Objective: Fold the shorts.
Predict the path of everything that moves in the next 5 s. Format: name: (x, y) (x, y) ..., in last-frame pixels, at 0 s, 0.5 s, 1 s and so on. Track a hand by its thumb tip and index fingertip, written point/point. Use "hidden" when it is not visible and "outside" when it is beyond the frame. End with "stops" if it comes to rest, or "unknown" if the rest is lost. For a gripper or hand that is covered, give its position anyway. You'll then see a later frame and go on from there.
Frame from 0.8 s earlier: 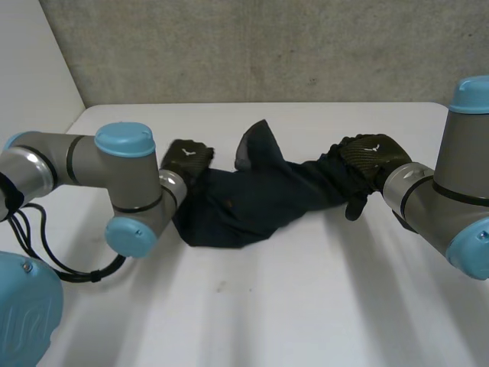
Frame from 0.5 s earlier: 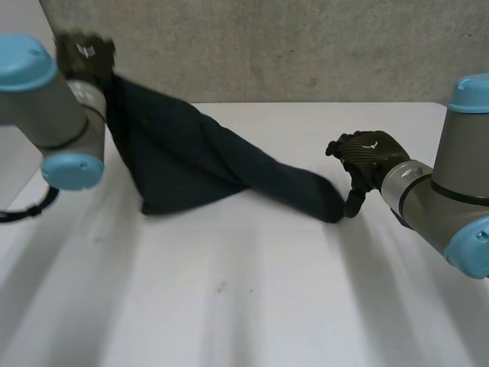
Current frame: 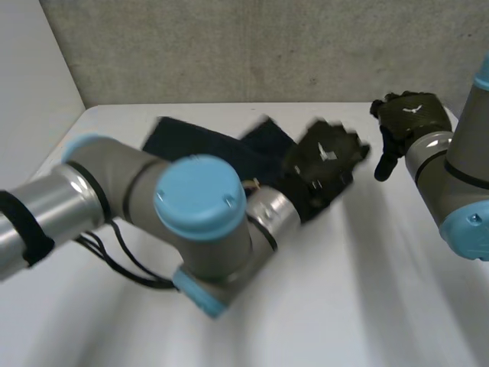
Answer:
dark shorts: (233, 161) (273, 201) (270, 200) (268, 198) (265, 202) (263, 219) (257, 220) (238, 191) (230, 162) (226, 139) (230, 150)
left robot hand: (345, 183)/(367, 150) (222, 154)/(251, 81) (216, 173)/(238, 118) (210, 191)/(225, 154) (204, 203)/(215, 172) (199, 190)/(216, 138) (186, 206)/(202, 185) (169, 167)/(186, 149) (164, 116)/(179, 98) (165, 112)/(177, 94) (159, 173)/(173, 145)
right robot hand: (380, 177)/(373, 113) (358, 196)/(338, 133) (343, 168)/(325, 120) (327, 139)/(312, 106) (321, 136)/(308, 108) (347, 218)/(333, 167) (355, 222)/(335, 203) (368, 159)/(354, 138) (346, 110)/(333, 88) (329, 106)/(318, 84) (334, 151)/(324, 129)

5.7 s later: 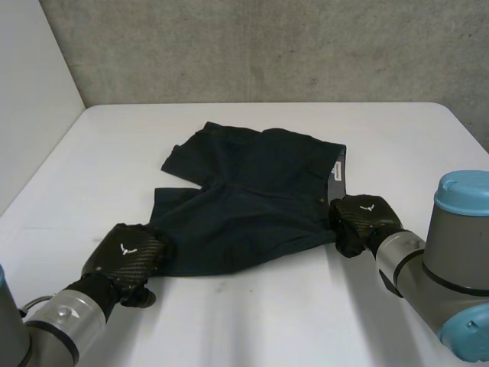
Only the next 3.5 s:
left robot hand: (151, 300)/(170, 252) (151, 282)/(167, 240) (151, 271)/(168, 235) (149, 268)/(167, 234) (147, 270)/(164, 234) (146, 274)/(165, 234) (147, 267)/(164, 229) (144, 255)/(159, 226)

